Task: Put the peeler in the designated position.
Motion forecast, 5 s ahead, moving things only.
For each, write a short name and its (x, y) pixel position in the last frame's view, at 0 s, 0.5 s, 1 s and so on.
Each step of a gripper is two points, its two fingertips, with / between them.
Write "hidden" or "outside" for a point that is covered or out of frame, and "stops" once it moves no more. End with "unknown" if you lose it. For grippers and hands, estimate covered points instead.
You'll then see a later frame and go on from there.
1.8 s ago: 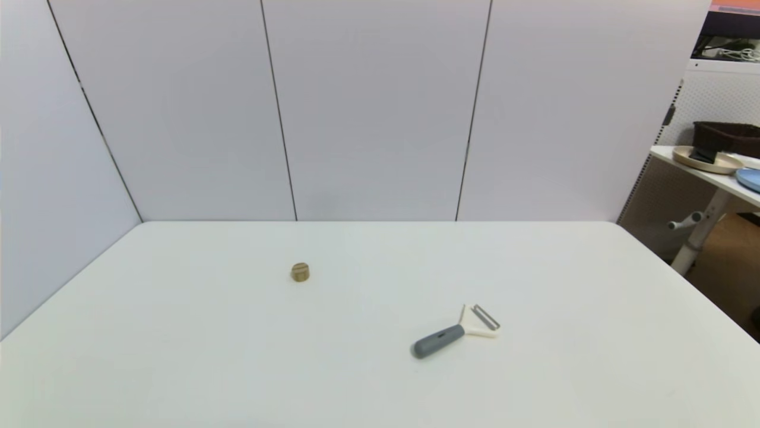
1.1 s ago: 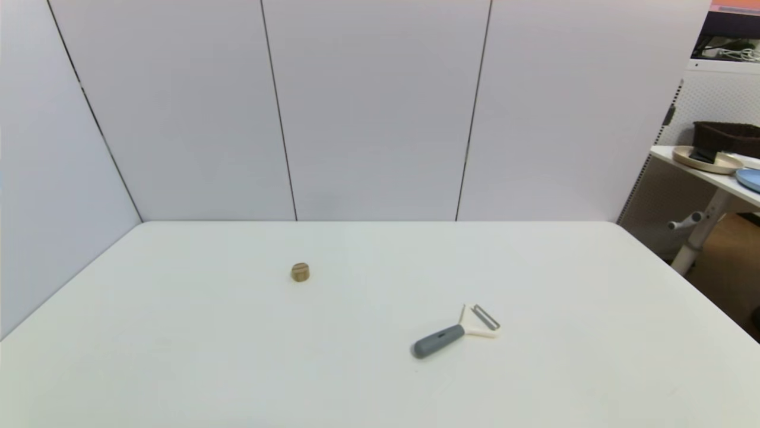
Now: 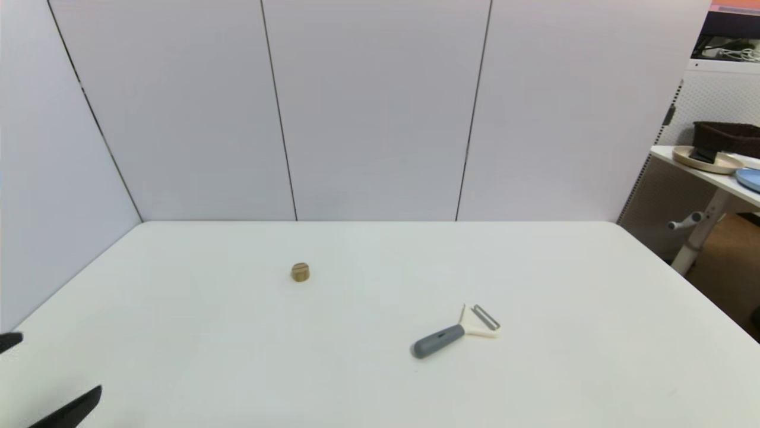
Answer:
peeler with gray handle and white head: (456, 333) (456, 333) (456, 333) (456, 333) (456, 333) (456, 333) (456, 333) (456, 333) (430, 309) (371, 275) (273, 268)
robot's left gripper: (7, 344)/(87, 398) (238, 231)/(273, 282) (371, 244)/(399, 297) (421, 285)/(455, 341) (437, 295)/(472, 348) (434, 304)/(469, 355) (434, 308)/(469, 359) (444, 324)/(459, 347) (446, 322)/(452, 330) (363, 273)/(369, 280) (252, 273)/(255, 281)

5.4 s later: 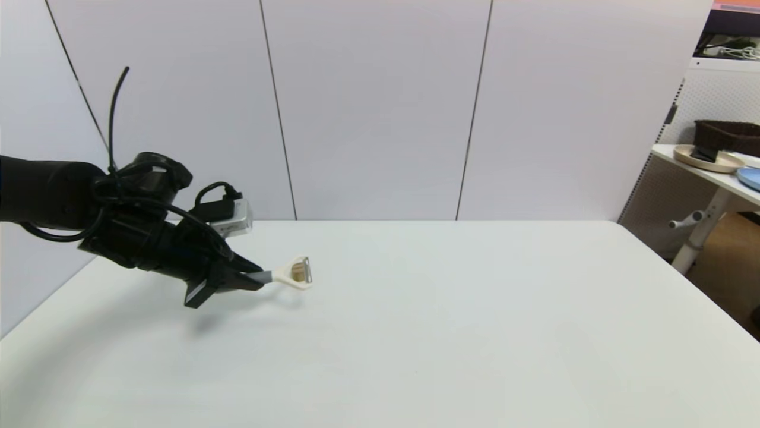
peeler with gray handle and white head: (267, 276) (289, 286) (301, 296) stops
robot's left gripper: (260, 277)/(260, 286) (286, 285)/(285, 293) (298, 295)/(297, 302) (303, 288)/(299, 309) (294, 260)/(287, 300) (211, 244)/(215, 306) (48, 299)/(109, 360) outside/(41, 397) outside outside outside

